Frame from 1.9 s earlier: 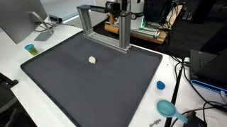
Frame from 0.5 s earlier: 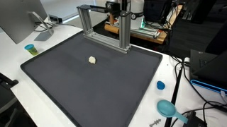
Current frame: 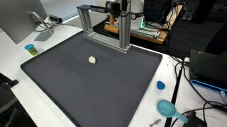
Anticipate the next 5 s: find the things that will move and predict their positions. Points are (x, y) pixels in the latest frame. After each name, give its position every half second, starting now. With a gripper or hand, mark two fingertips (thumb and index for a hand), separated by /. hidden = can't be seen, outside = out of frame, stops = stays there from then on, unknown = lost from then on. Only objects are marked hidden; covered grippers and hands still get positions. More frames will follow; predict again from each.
wooden roller with black grip block: (112, 18) (112, 18) (112, 18) (112, 18) (112, 18) (112, 18) (112, 18) (112, 18) (112, 18) (105, 13) (85, 13)
gripper: outside outside/(116, 2) (106, 2)/(116, 4) outside/(117, 1) (104, 0)/(114, 2) (104, 2)/(115, 4) (106, 3)/(116, 5) (108, 4)/(116, 6) (109, 5)/(114, 6) outside outside

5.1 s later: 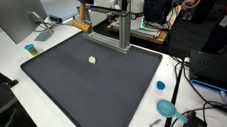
wooden roller with black grip block: (82, 13) (84, 21) (85, 29) (87, 39) (88, 48) (88, 50) (87, 55) (80, 42) (83, 39) (87, 45) (89, 48)
human hand: (191, 4)/(183, 10) outside outside outside (209, 3)/(200, 8) (211, 7)/(202, 12) outside outside outside (211, 0)/(203, 4) (210, 4)/(201, 9)
gripper: outside (78, 5)/(84, 7) (83, 20)/(89, 23) (80, 32)/(86, 35) (83, 38)/(88, 41) (82, 39)/(87, 42) (81, 44)/(87, 46) (70, 29)/(76, 32) (78, 25)/(85, 27) (81, 34)/(87, 37) (83, 38)/(88, 41)

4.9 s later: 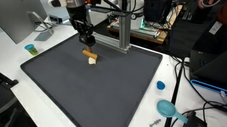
wooden roller with black grip block: (89, 48) (88, 50) (88, 51) (90, 50) (91, 49) (92, 46) (91, 48) (89, 51) (86, 54) (84, 57) (84, 55)
human hand: (210, 3)/(201, 8) (209, 8)/(200, 13) (207, 12)/(198, 16) (205, 13)/(197, 17) outside outside outside (199, 13)/(190, 16) (200, 13)/(191, 17) (201, 0)/(195, 4) (202, 5)/(194, 9)
gripper: (83, 37)/(88, 40) (82, 40)/(87, 43) (81, 41)/(87, 44) (82, 41)/(88, 44) (85, 42)/(91, 44) (85, 37)/(91, 39) (83, 34)/(90, 37) (82, 43)/(88, 45) (79, 45)/(85, 47) (76, 48)/(82, 50) (72, 38)/(78, 40)

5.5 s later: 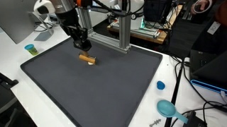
wooden roller with black grip block: (85, 52) (86, 53) (88, 52) (90, 51) (91, 45) (88, 33) (86, 33) (86, 38) (88, 43) (91, 47) (93, 50)
human hand: (202, 8)/(193, 13) (201, 14)/(193, 17) (201, 17)/(193, 19) outside outside outside outside (203, 0)/(197, 2) outside outside outside
gripper: (77, 42)/(84, 45) (79, 44)/(85, 47) (80, 43)/(86, 46) (84, 43)/(89, 45) (80, 36)/(86, 38) (78, 18)/(87, 18) (78, 21)/(88, 21) (81, 31)/(89, 29) (81, 35)/(87, 32) (85, 40)/(91, 37) (89, 44)/(95, 41)

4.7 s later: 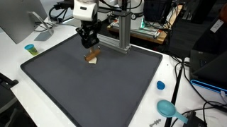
wooden roller with black grip block: (92, 48) (94, 51) (97, 54) (99, 56) (96, 54) (94, 53) (93, 52) (92, 52) (90, 52) (89, 50) (88, 48)
human hand: outside outside outside outside (216, 0)/(208, 2) (214, 5)/(206, 8) (212, 12)/(203, 14) (210, 12)/(201, 13) (208, 11)/(200, 13) (207, 11)/(199, 12) outside
gripper: (88, 42)/(94, 39) (90, 45)/(96, 42) (96, 48)/(101, 44) (99, 50)/(104, 46) (94, 46)/(100, 42) (93, 46)/(98, 43) (93, 48)/(98, 44) (91, 48)/(97, 44) (90, 49)/(95, 45) (88, 48)/(93, 45) (84, 43)/(92, 41)

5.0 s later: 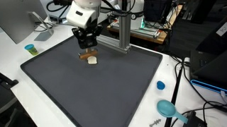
wooden roller with black grip block: (88, 48) (92, 44) (100, 39) (98, 36) (98, 36) (94, 41) (87, 48) (89, 49) (91, 51) (93, 51) (90, 48)
gripper: (84, 43)/(92, 41) (87, 38)/(95, 37) (94, 31)/(102, 32) (90, 26)/(97, 27) (90, 25)/(94, 28) (89, 27)/(92, 30) (81, 33)/(80, 38) (84, 40)/(84, 44) (82, 39)/(83, 44) (87, 41)/(88, 45) (84, 37)/(85, 41)

